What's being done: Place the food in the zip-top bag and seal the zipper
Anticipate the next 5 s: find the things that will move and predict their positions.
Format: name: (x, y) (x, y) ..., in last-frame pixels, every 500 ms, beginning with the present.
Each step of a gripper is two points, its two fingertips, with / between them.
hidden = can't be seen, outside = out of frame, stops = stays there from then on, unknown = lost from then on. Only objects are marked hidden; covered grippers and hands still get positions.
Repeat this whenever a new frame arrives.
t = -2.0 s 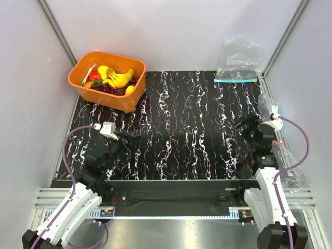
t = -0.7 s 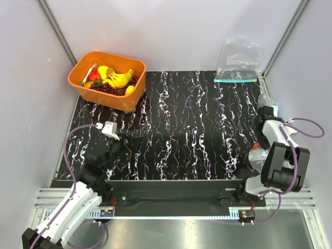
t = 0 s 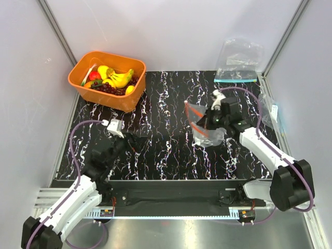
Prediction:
clear zip-top bag with orange zipper: (205, 126) (175, 136) (166, 137) (162, 136) (158, 135) (158, 132) (157, 131) (167, 127) (186, 122) (194, 125) (200, 120)
robot's left gripper: (133, 133)/(147, 136) (131, 132)/(144, 132) (139, 136)/(149, 135) (141, 135)/(148, 134) (145, 134)/(145, 134) (151, 127)/(151, 127) (146, 128)/(146, 128) (147, 127)/(147, 127) (171, 119)/(171, 119) (173, 125)/(173, 125) (161, 114)/(176, 115)
robot's right gripper: (197, 124)/(197, 124) (171, 139)/(171, 139) (161, 140)/(161, 140) (157, 140)/(157, 140) (153, 143)/(158, 139) (158, 132)/(166, 127) (164, 132)/(171, 127) (172, 129)/(172, 129) (194, 115)/(194, 115) (210, 117)/(210, 117) (206, 114)/(206, 114)

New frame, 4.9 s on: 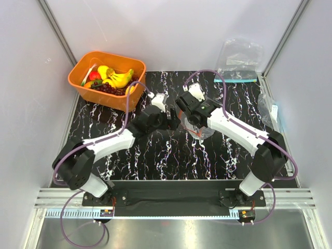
clear zip-top bag with orange zipper: (200, 120) (201, 120) (202, 121) (201, 121) (201, 121) (200, 121) (197, 117) (196, 114) (194, 111) (198, 107) (198, 105)
bunch of yellow bananas: (120, 78) (120, 78) (120, 78) (120, 78) (120, 78) (125, 64) (161, 82) (166, 87) (174, 91) (181, 100) (184, 104)
robot's left gripper: (165, 118)/(179, 120) (127, 84)/(144, 80) (109, 76)/(125, 72) (117, 78)/(132, 80) (122, 78)/(127, 79) (119, 60)/(124, 60) (161, 90)/(164, 90) (161, 95)/(161, 95) (168, 98)/(167, 97) (173, 107)/(172, 106) (178, 109)/(177, 107)
robot's right gripper: (207, 114)/(207, 114) (205, 114)/(205, 114) (203, 115)/(203, 115) (202, 116)/(202, 116) (201, 116)/(201, 116) (199, 116)/(199, 116) (200, 112)/(200, 112) (201, 111)/(201, 111) (202, 108)/(202, 108) (206, 104)/(206, 104) (204, 103)/(204, 103)

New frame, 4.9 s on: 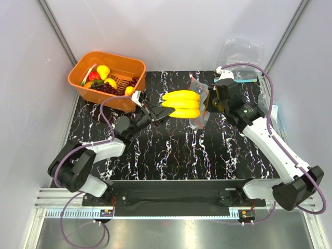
clear zip-top bag with orange zipper: (199, 104) (196, 110) (194, 115) (195, 118) (197, 119) (192, 120) (189, 122) (198, 127) (191, 124) (194, 122) (199, 122)
bunch of yellow bananas: (182, 104) (189, 105) (194, 110) (194, 119) (199, 119) (194, 121) (192, 126) (202, 130) (192, 128) (193, 125) (202, 125)
robot's left gripper: (175, 110)/(175, 108) (184, 104)/(186, 104) (187, 113)/(190, 115) (188, 120)/(192, 124) (195, 122)/(198, 126) (190, 119)/(200, 131) (187, 120)/(193, 127) (191, 120)/(195, 123) (172, 111)/(181, 115) (180, 117)/(181, 117) (190, 114)/(190, 114)
robot's right gripper: (205, 102)/(205, 102) (203, 109)/(203, 109) (203, 110)/(203, 110) (201, 109)/(201, 109) (201, 109)/(201, 109) (204, 106)/(204, 106) (203, 109)/(203, 109) (203, 112)/(203, 112) (203, 114)/(203, 114) (208, 111)/(208, 111) (212, 108)/(212, 108)

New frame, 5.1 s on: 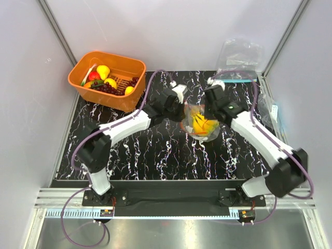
clear zip-top bag with orange zipper: (200, 122) (200, 120) (198, 118) (196, 118) (196, 117) (196, 117) (195, 117) (196, 117) (195, 117) (193, 119) (192, 120)
bunch of yellow bananas: (204, 125) (205, 124) (201, 121) (199, 121) (199, 121) (199, 121) (199, 121) (199, 121) (199, 121) (197, 123) (196, 124)
orange plastic basket: (107, 81) (107, 81) (107, 81) (112, 84) (124, 92) stops
yellow pear: (103, 72) (103, 72) hidden hidden (116, 84) (119, 86) (119, 86) (119, 85) (149, 82) (167, 90) (183, 98)
bunch of dark red grapes: (107, 89) (107, 89) (107, 89) (113, 92) (125, 100) (128, 102) (127, 102) (126, 102) hidden (126, 102) (126, 102)
spring onion: (88, 75) (88, 75) hidden hidden (99, 88) hidden hidden hidden (102, 91) stops
red apple: (94, 76) (94, 76) (94, 76) hidden (106, 89) (110, 91) hidden hidden (109, 91) stops
green and orange mango: (93, 85) (93, 85) hidden hidden (107, 98) (110, 100) stops
yellow lemon: (109, 84) (109, 84) (109, 84) (109, 84) hidden (136, 95) (136, 95) (135, 94) hidden (135, 94) (135, 94)
robot's left gripper: (185, 117)/(185, 117) (170, 106)/(180, 109) (119, 79)/(136, 76) (109, 84)/(126, 84) (142, 93)/(156, 95) (108, 73)/(126, 73) (109, 84)/(124, 86) (109, 78)/(122, 79) (141, 72)/(156, 75) (162, 90)/(174, 94) (179, 97)/(191, 103)
robot's right gripper: (209, 114)/(209, 114) (206, 111)/(206, 111) (208, 105)/(208, 105) (206, 104)/(206, 104) (205, 105)/(205, 105) (204, 105)/(204, 105) (202, 106)/(202, 106) (202, 106)/(202, 106) (201, 106)/(201, 106) (200, 107)/(200, 107) (199, 108)/(199, 108)

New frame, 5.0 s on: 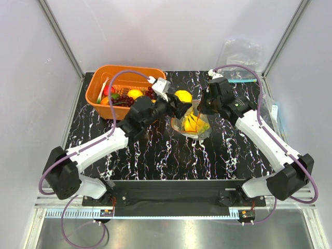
yellow pear: (183, 98) (187, 108) (192, 119) (195, 119) stops
bunch of dark red grapes: (126, 102) hidden hidden (126, 102) (124, 103) (122, 103) (121, 103) (122, 103) (125, 100) (129, 89) (132, 81)
spring onion: (102, 91) (102, 91) (102, 91) hidden hidden hidden hidden hidden hidden hidden (102, 77)
robot's left gripper: (178, 96)/(190, 102) (182, 110)/(196, 117) (167, 97)/(184, 103) (119, 76)/(137, 77) (106, 101)/(122, 103) (113, 99)/(116, 99) (102, 92)/(120, 93) (103, 108)/(118, 110) (111, 103)/(113, 103) (116, 97)/(118, 97) (121, 84)/(123, 84)

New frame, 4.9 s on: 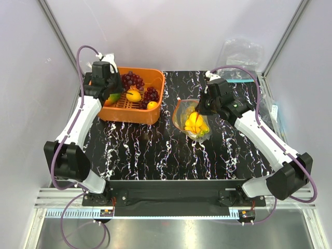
clear zip-top bag with orange zipper: (192, 120) (192, 120) (192, 120) (191, 121) (190, 121) (192, 119) (199, 120) (201, 120) stops
bunch of yellow bananas: (197, 127) (197, 127) (197, 127) (196, 127) (195, 128) (197, 126) (201, 126) (203, 127) (203, 128) (206, 128) (208, 128)
yellow pear: (196, 119) (196, 119) (196, 119) (194, 120) (193, 120) (195, 119) (203, 120) (205, 120) (206, 121) (207, 121) (205, 117)
bunch of dark red grapes: (131, 81) (139, 74) (153, 72) (159, 80) (172, 95) (182, 109) (184, 112) (188, 113) (191, 113) (196, 115) (196, 120)
spring onion: (102, 77) hidden hidden hidden hidden (166, 91) (174, 89) (174, 91) (171, 94) (170, 102) (162, 116)
robot's left gripper: (120, 86)/(122, 86) (129, 80)/(130, 80) (144, 75)/(146, 75) (146, 77)/(148, 77) (161, 97)/(162, 97) (171, 104)/(173, 105) (176, 107)/(178, 108) (179, 97)/(181, 98) (183, 106)/(184, 107) (187, 114)/(188, 115) (187, 113)/(200, 121)
robot's right gripper: (197, 109)/(197, 109) (197, 109)/(197, 109) (197, 108)/(197, 108) (198, 107)/(198, 107) (198, 106)/(198, 106) (201, 105)/(201, 105) (201, 105)/(201, 105) (200, 111)/(200, 111) (202, 110)/(202, 110) (204, 109)/(204, 109) (205, 109)/(205, 109)

